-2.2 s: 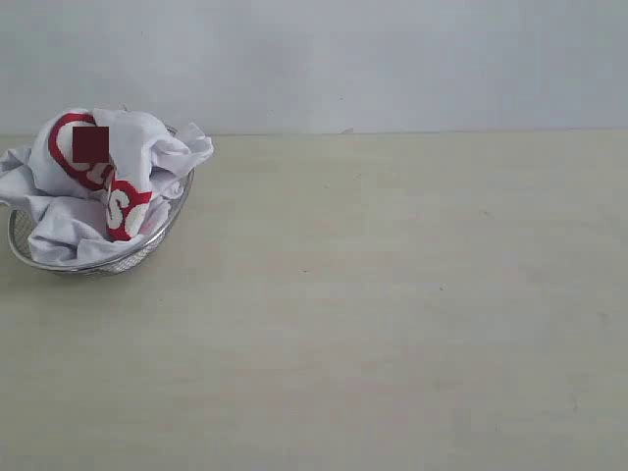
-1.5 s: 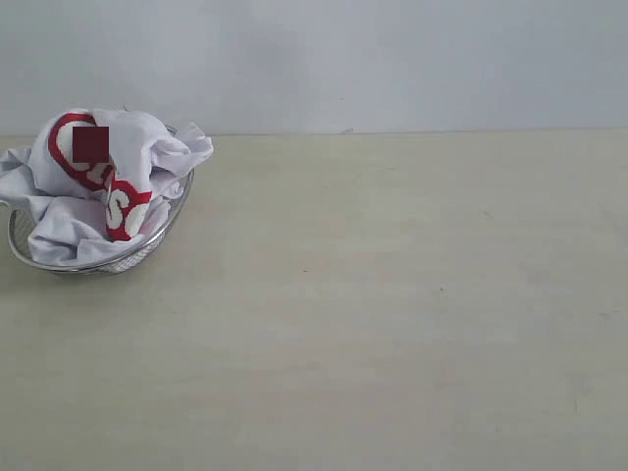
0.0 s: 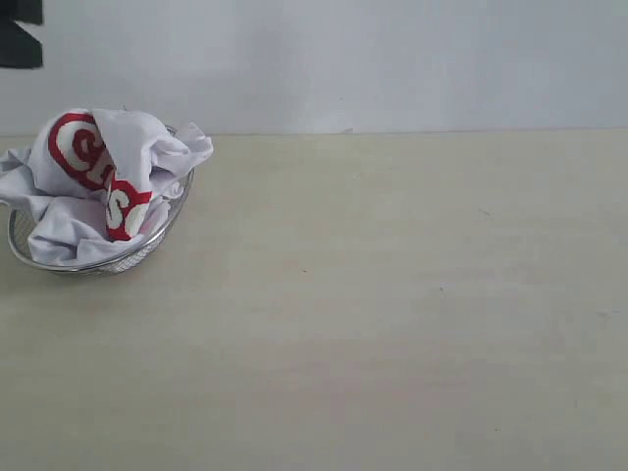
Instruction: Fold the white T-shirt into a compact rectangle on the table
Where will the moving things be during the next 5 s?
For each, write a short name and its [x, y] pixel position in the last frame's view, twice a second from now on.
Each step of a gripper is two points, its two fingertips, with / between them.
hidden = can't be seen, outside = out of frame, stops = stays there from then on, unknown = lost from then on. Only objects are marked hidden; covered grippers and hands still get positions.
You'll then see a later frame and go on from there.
robot's left gripper: [41, 69]/[51, 68] [91, 155]/[150, 157] [135, 157]/[143, 158] [126, 165]/[172, 166] [119, 114]/[167, 115] [46, 87]/[91, 80] [34, 92]/[70, 82] [28, 80]/[65, 70] [29, 89]/[66, 79] [29, 91]/[66, 81] [27, 84]/[64, 75]
robot's right gripper: outside outside outside outside outside outside [613, 31]/[619, 36] [384, 97]/[391, 98] [346, 169]/[353, 169] [237, 145]/[244, 149] [155, 116]/[199, 149]

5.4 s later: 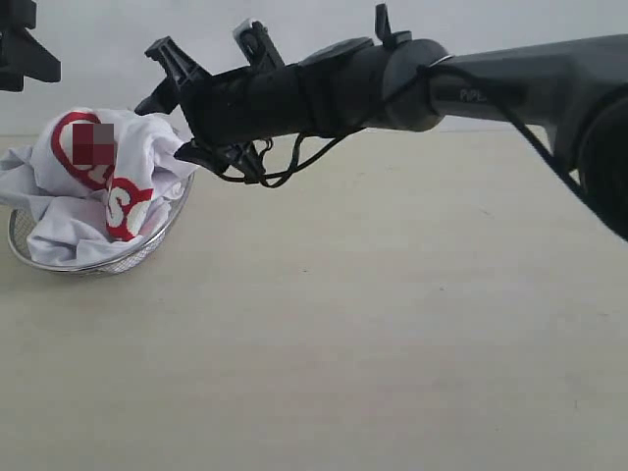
robot's left gripper: [26, 84]/[63, 74] [27, 84]/[64, 75] [27, 84]/[64, 75] [28, 88]/[65, 79] [28, 87]/[65, 78] outside/[30, 85] outside/[29, 84] [41, 60]/[67, 71] [92, 96]/[124, 136] [105, 127]/[112, 135] [92, 101]/[103, 113]
robot's right gripper: [138, 108]/[172, 150] [128, 111]/[159, 151] [131, 99]/[161, 140] [152, 122]/[155, 126] [104, 70]/[105, 70] [106, 148]/[106, 148] [103, 242]/[139, 234] [123, 269]/[171, 250] [125, 272]/[174, 254] [124, 268]/[174, 251] [129, 230]/[174, 219]

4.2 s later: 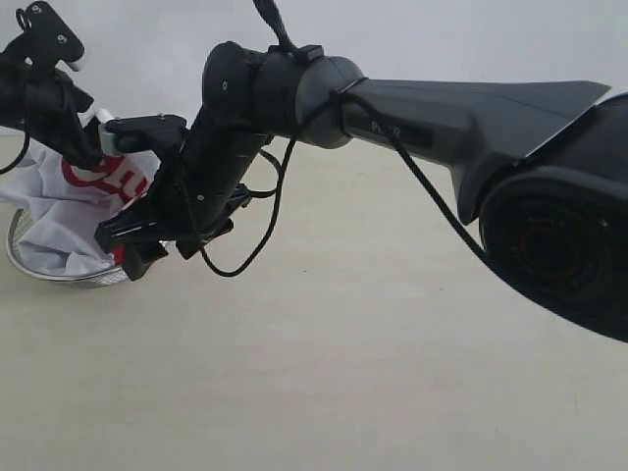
white T-shirt with red lettering: [98, 194] [98, 196] [101, 192] [102, 192] [100, 189] [90, 157] [88, 130] [90, 119] [99, 106] [107, 88] [116, 71]
wire mesh basket: [100, 207] [100, 207] [100, 207] [100, 207] [99, 205] [102, 204] [102, 204] [108, 206] [113, 207] stops
robot's left gripper: [93, 108]/[125, 147] [107, 129]/[110, 132] [75, 93]/[105, 122] [78, 127]/[111, 156] [88, 143]/[92, 146] [70, 62]/[75, 65] [58, 33]/[62, 35] [41, 4]/[46, 7] outside outside outside
robot's right gripper: [125, 273]/[174, 255] [127, 264]/[175, 250] [170, 210]/[221, 193] [149, 174]/[204, 173] [177, 193]/[186, 193] [177, 148]/[178, 148] [153, 101]/[154, 101] [171, 72]/[172, 72] outside outside outside

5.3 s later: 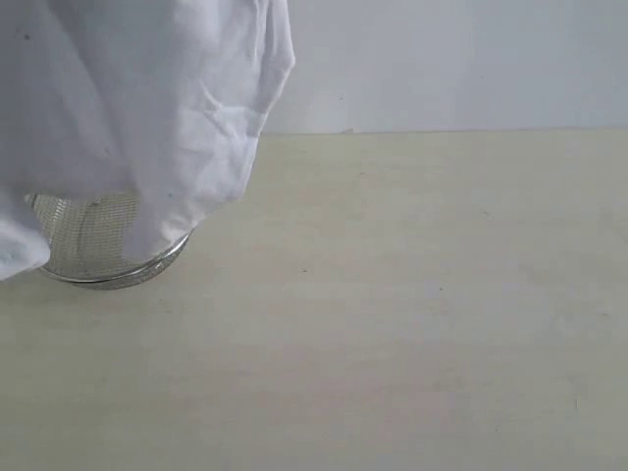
white T-shirt with red lettering: [123, 64] [132, 59] [152, 74] [182, 103] [231, 123] [275, 171] [280, 189] [208, 206] [145, 231] [137, 231] [118, 231]
robot's right gripper: outside outside outside outside outside outside outside outside outside [518, 16]/[518, 16] outside

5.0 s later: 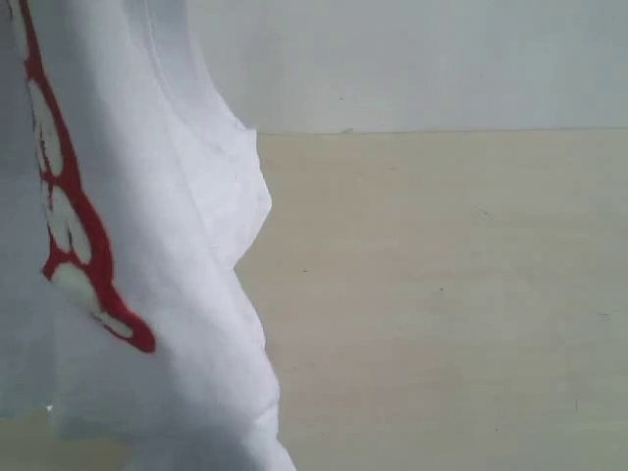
white T-shirt with red lettering: [118, 231] [120, 235] [120, 237] [120, 239] [119, 241] [116, 240] [116, 239] [116, 239] [114, 242] [118, 243] [157, 232]
robot's right gripper: outside [422, 50]/[424, 51] [299, 156]/[318, 148] [247, 179]/[267, 163] [234, 198]/[254, 188] [196, 208]/[218, 195] [192, 194]/[227, 188] [189, 193]/[222, 193] [199, 192]/[214, 194] [208, 193]/[208, 193] [291, 85]/[291, 86]

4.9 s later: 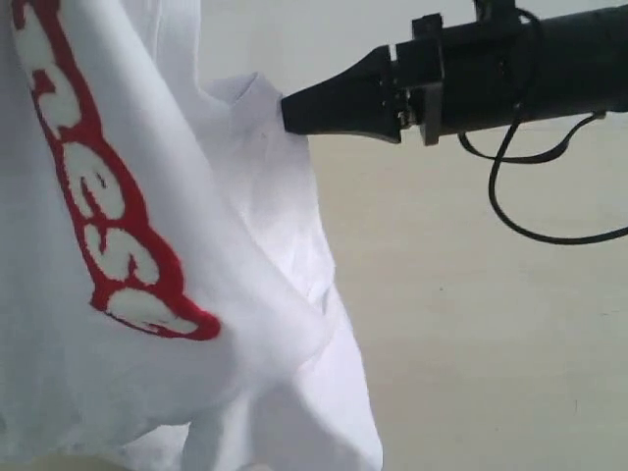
white T-shirt with red lettering: [152, 235] [177, 216] [144, 223] [100, 245] [106, 241] [107, 241] [106, 241] [106, 241] [103, 242] [97, 242] [93, 242]
robot's right gripper: [281, 109]/[281, 109] [312, 28]/[312, 28] outside [306, 102]/[337, 115] [274, 210]/[300, 204] [212, 224]/[244, 211] [202, 222]/[230, 217] [211, 232]/[239, 227] [156, 220]/[189, 213] [140, 221]/[177, 220] [141, 223]/[177, 219]

